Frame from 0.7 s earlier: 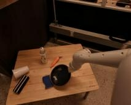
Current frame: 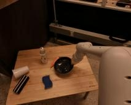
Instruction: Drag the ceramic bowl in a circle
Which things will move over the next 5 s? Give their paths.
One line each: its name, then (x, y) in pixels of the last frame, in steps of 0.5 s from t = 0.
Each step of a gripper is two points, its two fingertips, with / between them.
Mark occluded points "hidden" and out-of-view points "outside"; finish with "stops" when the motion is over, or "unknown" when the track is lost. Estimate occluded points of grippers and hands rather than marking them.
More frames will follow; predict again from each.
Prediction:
black ceramic bowl: (64, 66) (75, 68) (81, 71) (80, 76) (73, 77) (63, 75) (62, 72) (71, 71) (80, 69) (73, 78) (65, 80)
robot's right gripper: (71, 63)/(74, 63) (82, 66)/(86, 67) (93, 73)/(97, 74) (93, 77)/(96, 77) (79, 74)/(83, 73) (67, 70)/(70, 69) (68, 65)/(71, 64) (79, 65)/(82, 65) (87, 68)/(91, 68) (81, 75)/(85, 74) (73, 76)/(77, 76)

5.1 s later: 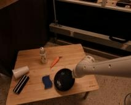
black ceramic bowl: (64, 80) (63, 70) (63, 64) (68, 65) (82, 69) (84, 74) (73, 74) (62, 75) (67, 69) (75, 67) (77, 73)
robot's right gripper: (72, 75)/(76, 74) (71, 65)/(74, 64) (70, 60)/(74, 60) (77, 63)/(80, 63) (89, 68)/(93, 69) (92, 73)/(96, 73) (81, 73)/(85, 73) (70, 70)/(73, 69) (74, 64)/(78, 64) (82, 64)/(86, 65) (87, 72)/(91, 73)

